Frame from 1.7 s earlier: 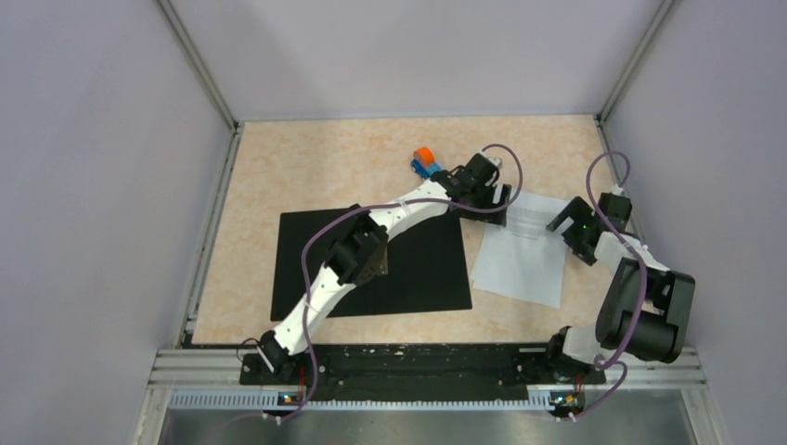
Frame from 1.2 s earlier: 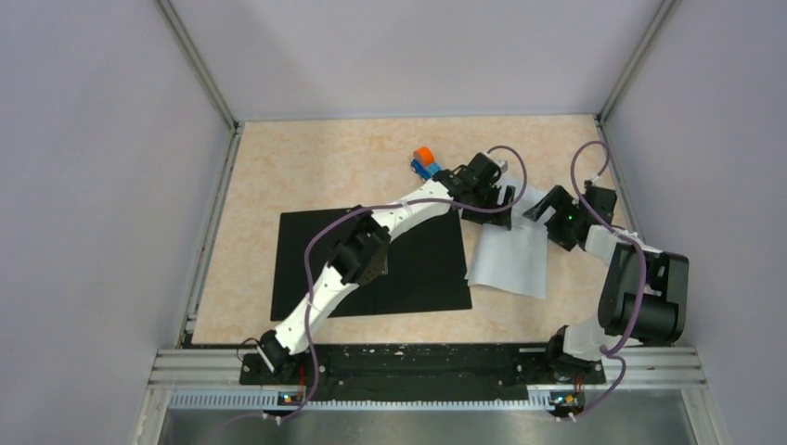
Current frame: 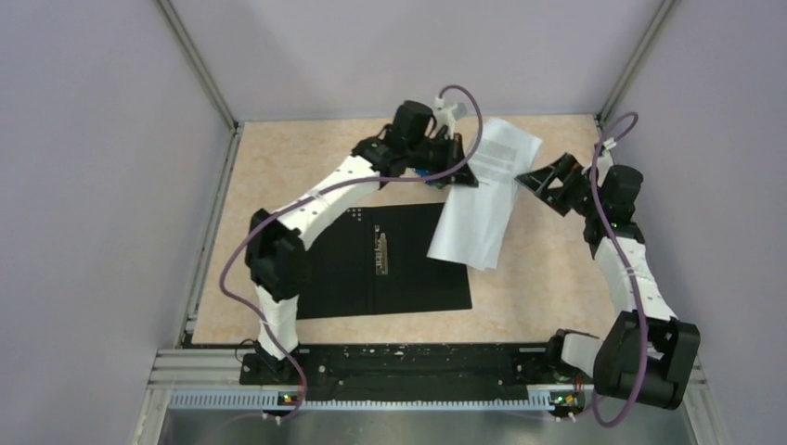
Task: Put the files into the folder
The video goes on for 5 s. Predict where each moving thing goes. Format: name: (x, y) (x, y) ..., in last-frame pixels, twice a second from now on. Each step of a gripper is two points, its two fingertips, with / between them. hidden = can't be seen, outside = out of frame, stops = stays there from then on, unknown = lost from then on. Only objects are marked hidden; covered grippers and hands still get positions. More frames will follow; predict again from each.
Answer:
stack of white printed sheets: (484, 194) (461, 162) (453, 160) (460, 148) (463, 141) (461, 140) (459, 132) (466, 173) (451, 204) (455, 205) (450, 217)
robot's left gripper: (477, 183)/(477, 183) (443, 147)/(444, 147) (440, 154)/(440, 154) (408, 143)/(423, 156) (405, 121)/(408, 155) (410, 118)/(401, 159) (416, 132)/(414, 140) (435, 158)/(435, 158) (424, 204)/(424, 204) (430, 202)/(432, 203) (420, 209)/(430, 216)
robot's right gripper: (517, 177)/(534, 191) (476, 150)/(487, 146) (464, 147)/(467, 144) (469, 137)/(469, 137) (481, 139)/(481, 138) (483, 140)/(483, 140) (484, 124)/(484, 124) (485, 164)/(486, 164) (476, 198)/(485, 192) (471, 199)/(485, 191) (469, 209)/(483, 201)

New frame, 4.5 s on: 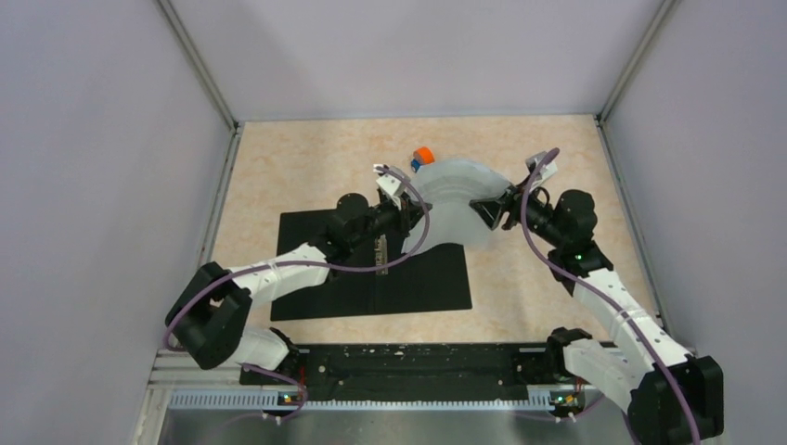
stack of white printed sheets: (455, 205) (450, 217) (449, 216) (452, 208) (445, 167) (455, 183) (453, 191) (451, 195) (453, 202) (453, 209) (455, 211)
robot's left gripper: (430, 203)/(432, 204) (420, 209)/(430, 216) (420, 209)/(428, 215) (431, 208)/(431, 208) (416, 173)/(416, 173) (423, 184)/(423, 184) (409, 175)/(427, 199) (406, 167)/(424, 186) (407, 166)/(426, 185) (368, 140)/(392, 146) (388, 166)/(409, 162)
robot's right gripper: (471, 200)/(484, 192) (469, 210)/(483, 202) (467, 210)/(481, 202) (466, 210)/(481, 201) (469, 178)/(484, 155) (475, 177)/(477, 172) (476, 181)/(476, 180) (465, 197)/(465, 197) (466, 203)/(466, 203) (467, 214)/(467, 214) (469, 216)/(471, 214)

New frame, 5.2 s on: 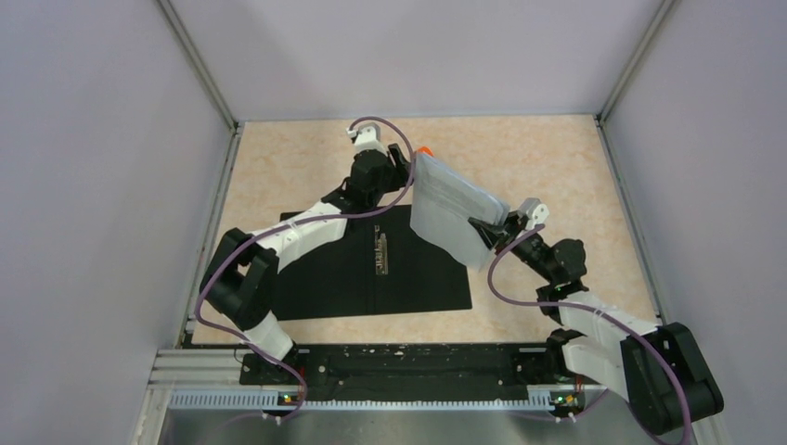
stack of white printed sheets: (456, 210) (457, 208) (457, 197) (453, 177) (446, 173) (444, 182) (448, 203) (451, 224) stops
robot's left gripper: (390, 170)/(411, 165) (398, 172)/(418, 166) (391, 179)/(415, 173) (355, 126)/(377, 146) (381, 144)/(386, 181) (401, 167)/(402, 172) (426, 203)/(426, 203) (422, 213)/(423, 214) (420, 209)/(428, 220) (424, 202)/(432, 214) (427, 201)/(435, 212)
robot's right gripper: (470, 217)/(474, 212) (469, 217)/(475, 211) (470, 213)/(470, 213) (468, 178)/(468, 177) (470, 175)/(470, 174) (466, 173)/(466, 172) (460, 200)/(461, 198) (461, 214)/(468, 206) (461, 222)/(468, 211) (454, 222)/(460, 211) (463, 223)/(468, 213)

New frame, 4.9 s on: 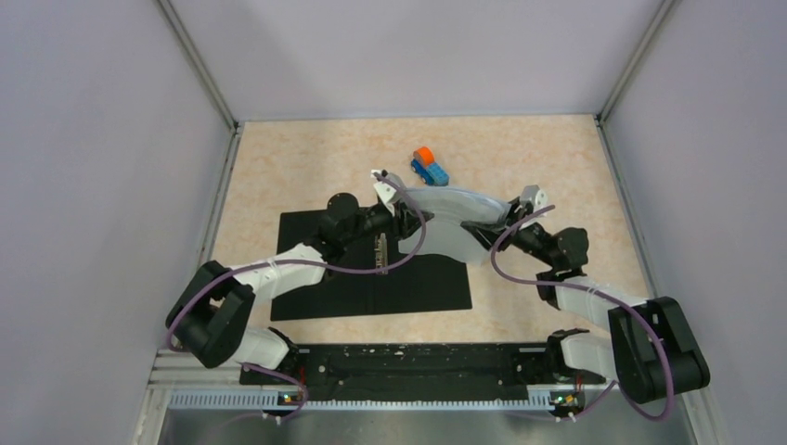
stack of white printed sheets: (450, 224) (450, 226) (450, 229) (448, 230) (446, 227) (446, 223) (455, 212) (455, 210) (454, 200) (447, 187) (440, 212)
robot's left gripper: (426, 203)/(434, 214) (425, 203)/(435, 217) (421, 202)/(437, 229) (421, 200)/(438, 228) (424, 194)/(442, 223) (420, 191)/(439, 220) (387, 156)/(409, 202) (406, 184)/(415, 223) (414, 202)/(414, 202) (410, 194)/(410, 194) (410, 192)/(410, 192)
robot's right gripper: (463, 220)/(469, 210) (465, 230)/(471, 219) (466, 231)/(472, 220) (456, 235)/(461, 225) (453, 233)/(457, 224) (456, 224)/(456, 224) (467, 205)/(467, 205) (467, 209)/(467, 209) (466, 207)/(467, 201) (457, 197)/(462, 186) (458, 190)/(458, 190)

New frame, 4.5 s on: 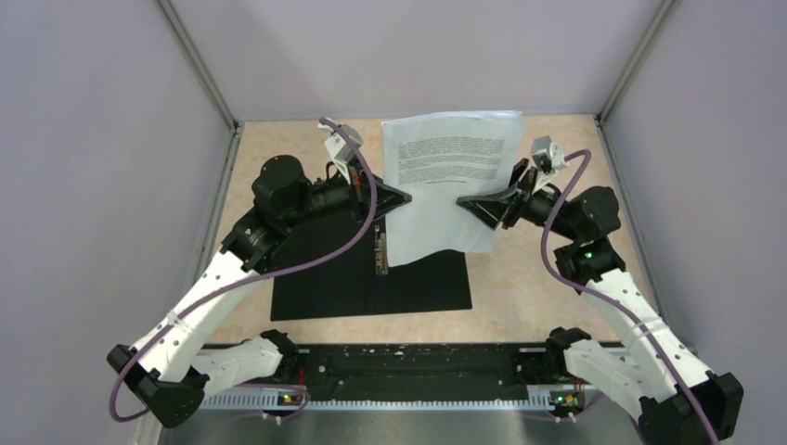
stack of white printed sheets: (448, 186) (440, 210) (433, 235) (423, 242) (425, 245) (425, 243) (425, 247) stops
robot's left gripper: (410, 195)/(410, 195) (410, 192)/(410, 192) (403, 229)/(403, 229) (395, 237)/(395, 237) (358, 236)/(376, 230) (364, 246)/(365, 245) (367, 244)/(368, 243) stops
robot's right gripper: (457, 197)/(462, 186) (458, 189)/(458, 189) (446, 225)/(446, 225) (436, 234)/(436, 234) (442, 237)/(442, 237) (436, 234)/(436, 234) (434, 237)/(434, 237) stops

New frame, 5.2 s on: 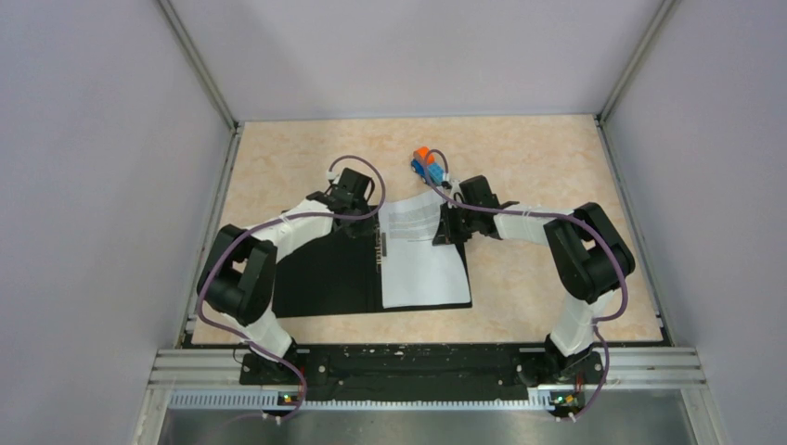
robot's left gripper: (371, 232)/(375, 230) (369, 239)/(372, 238) (379, 257)/(381, 256) (386, 268)/(386, 268) (386, 271)/(386, 271) (386, 271)/(386, 271) (384, 265)/(385, 265) (374, 234)/(380, 232) (365, 233)/(372, 230) (367, 233)/(379, 227) (368, 225)/(380, 220)
robot's right gripper: (434, 243)/(434, 243) (434, 243)/(436, 243) (434, 243)/(436, 243) (433, 244)/(435, 244) (431, 240)/(441, 239) (450, 224)/(469, 225) (452, 234)/(467, 234) (448, 238)/(461, 238) stops

